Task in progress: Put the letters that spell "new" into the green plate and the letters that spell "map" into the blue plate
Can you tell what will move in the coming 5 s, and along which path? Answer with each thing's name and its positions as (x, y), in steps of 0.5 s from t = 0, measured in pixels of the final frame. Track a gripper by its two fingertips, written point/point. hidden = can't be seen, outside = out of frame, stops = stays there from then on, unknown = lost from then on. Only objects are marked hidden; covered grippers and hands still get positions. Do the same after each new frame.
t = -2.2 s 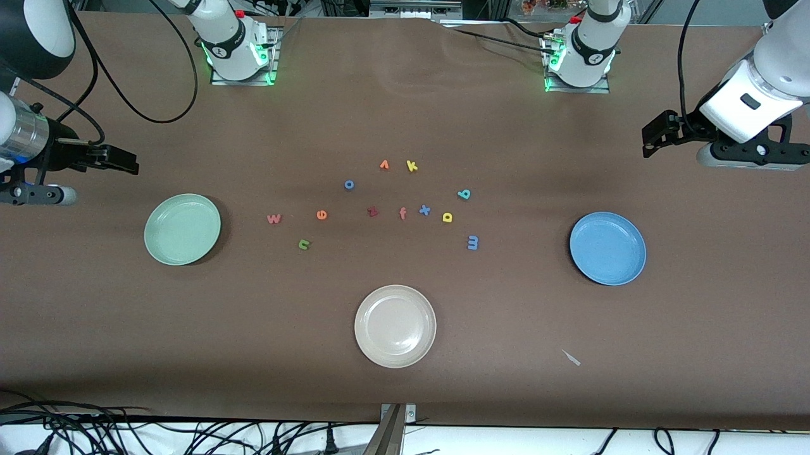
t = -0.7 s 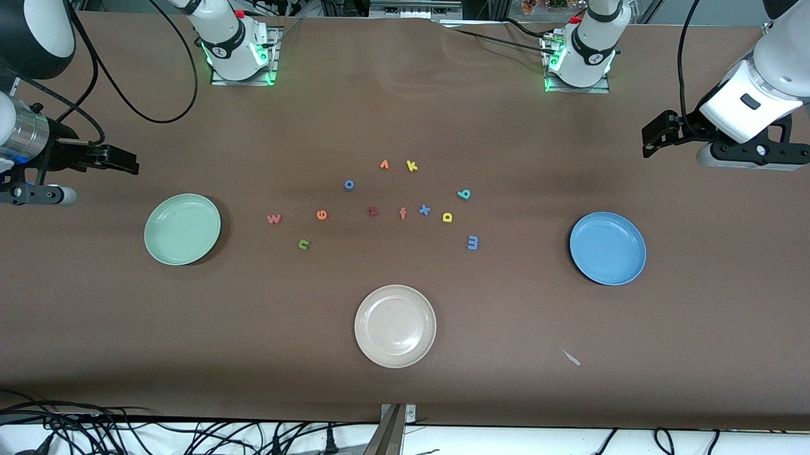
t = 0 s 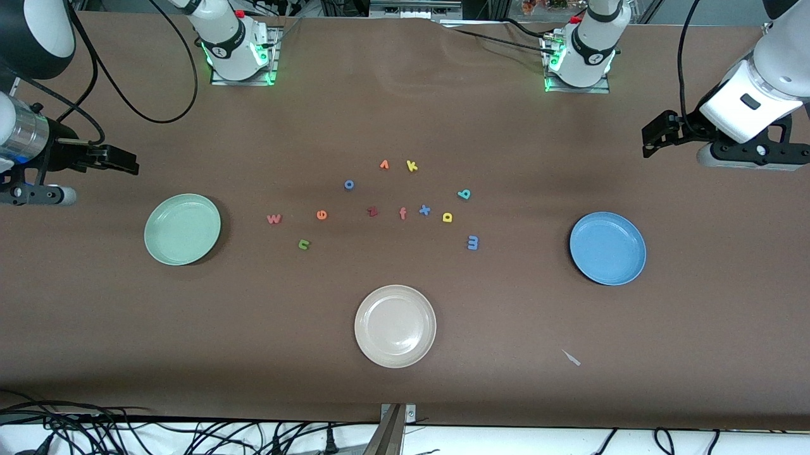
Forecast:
robot's left gripper: (646, 153)/(697, 156) (646, 153)/(697, 156) (646, 153)/(697, 156) (646, 153)/(697, 156) (646, 153)/(697, 156) (646, 153)/(697, 156) (646, 153)/(697, 156) (646, 153)/(697, 156) (646, 153)/(697, 156) (642, 156)/(693, 159) (611, 174)/(657, 179)
robot's right gripper: (89, 168)/(136, 170) (92, 172)/(139, 173) (105, 174)/(149, 175) (133, 181)/(176, 182) (179, 191)/(219, 194) (209, 203)/(245, 206) (235, 208)/(269, 210) (239, 214)/(273, 208) (245, 221)/(273, 201) (253, 232)/(271, 204) (261, 240)/(271, 210)

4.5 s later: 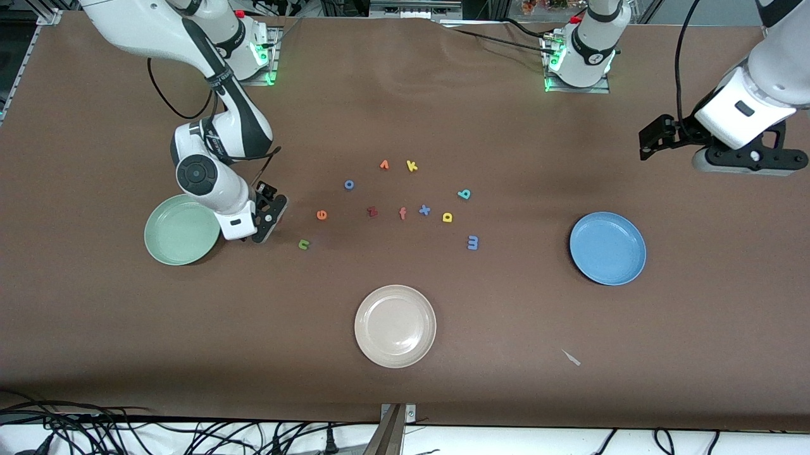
robot's left gripper: (643, 156)/(693, 159) (612, 174)/(658, 179) (565, 194)/(607, 201) (526, 210)/(566, 214) (511, 218)/(550, 222) (489, 223)/(526, 225) (465, 226)/(500, 226) (456, 228)/(490, 228) (455, 231)/(489, 233) stops
robot's right gripper: (253, 232)/(271, 204) (261, 240)/(271, 210) (266, 237)/(272, 211) (272, 230)/(275, 214) (276, 226)/(278, 217) (274, 228)/(276, 219) (231, 223)/(236, 214) (182, 225)/(188, 218) (172, 233)/(189, 219) (181, 229)/(215, 216) (234, 213)/(270, 214)

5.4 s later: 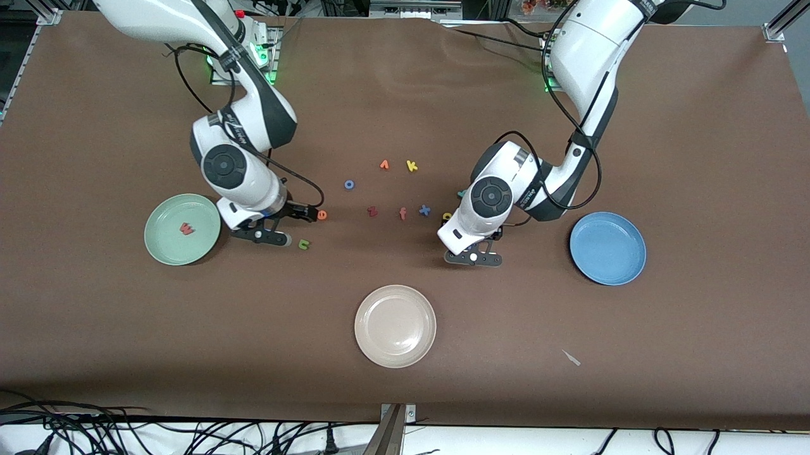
orange letter e: (321, 215) hidden hidden hidden hidden hidden hidden hidden hidden hidden (202, 217)
robot's left gripper: (451, 234)/(481, 237) (456, 236)/(484, 240) (455, 237)/(481, 241) (456, 238)/(478, 242) (461, 241)/(471, 242) (488, 237)/(497, 239) (560, 237)/(569, 242) (602, 235)/(609, 242) (585, 236)/(596, 246) (574, 221)/(601, 244) (496, 212)/(530, 220)
robot's right gripper: (274, 212)/(308, 218) (303, 216)/(334, 223) (308, 215)/(337, 221) (311, 215)/(334, 220) (314, 216)/(331, 219) (317, 216)/(327, 217) (318, 215)/(327, 217) (301, 219)/(311, 220) (243, 223)/(254, 223) (194, 221)/(205, 219) (183, 218)/(203, 214)

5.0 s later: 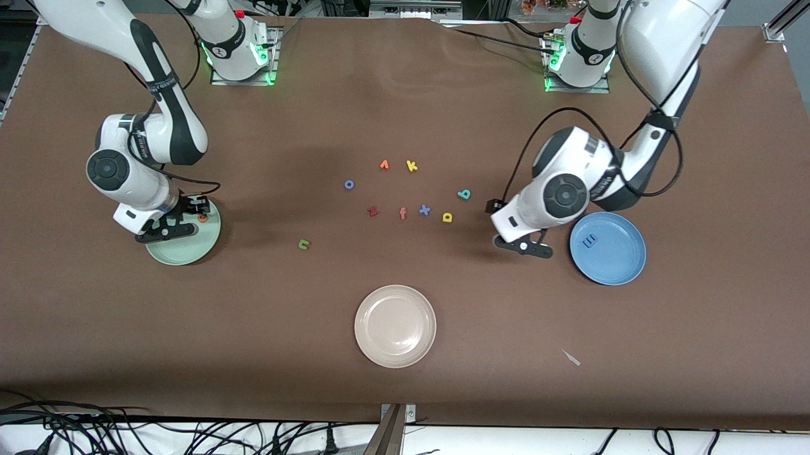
yellow letter a: (447, 217) hidden hidden hidden hidden hidden hidden hidden hidden hidden (604, 238)
robot's left gripper: (494, 212)/(528, 220) (451, 212)/(482, 214) (435, 209)/(462, 212) (436, 213)/(459, 217) (441, 217)/(451, 218) (459, 221)/(468, 222) (486, 225)/(496, 226) (557, 231)/(567, 236) (605, 232)/(613, 238) (609, 232)/(620, 240) (591, 226)/(617, 246)
robot's right gripper: (182, 218)/(203, 214) (210, 223)/(244, 212) (254, 234)/(283, 215) (272, 249)/(294, 223) (288, 255)/(307, 228) (297, 258)/(311, 235) (298, 256)/(309, 238) (299, 253)/(305, 242) (299, 250)/(303, 242) (264, 246)/(270, 239) (209, 241)/(216, 235)

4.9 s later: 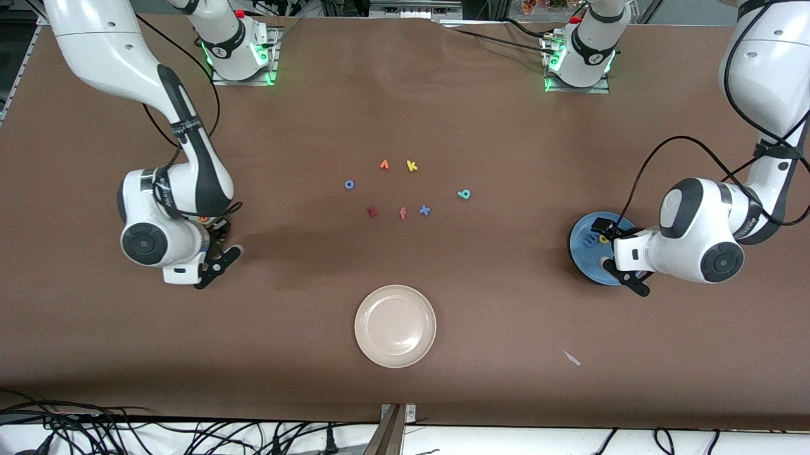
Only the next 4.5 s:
robot's left gripper: (594, 228)/(620, 247) (555, 221)/(585, 236) (510, 217)/(544, 224) (473, 205)/(506, 203) (463, 203)/(490, 187) (462, 205)/(481, 183) (453, 197)/(466, 182) (454, 197)/(462, 187) (457, 195)/(460, 192) (472, 198)/(475, 195)
robot's right gripper: (214, 242)/(221, 235) (172, 240)/(184, 233) (180, 238)/(213, 226) (205, 225)/(241, 220) (192, 212)/(231, 207) (137, 170)/(183, 166) (79, 142)/(129, 142) (74, 143)/(123, 145) (81, 147)/(129, 148) (82, 148)/(130, 149)

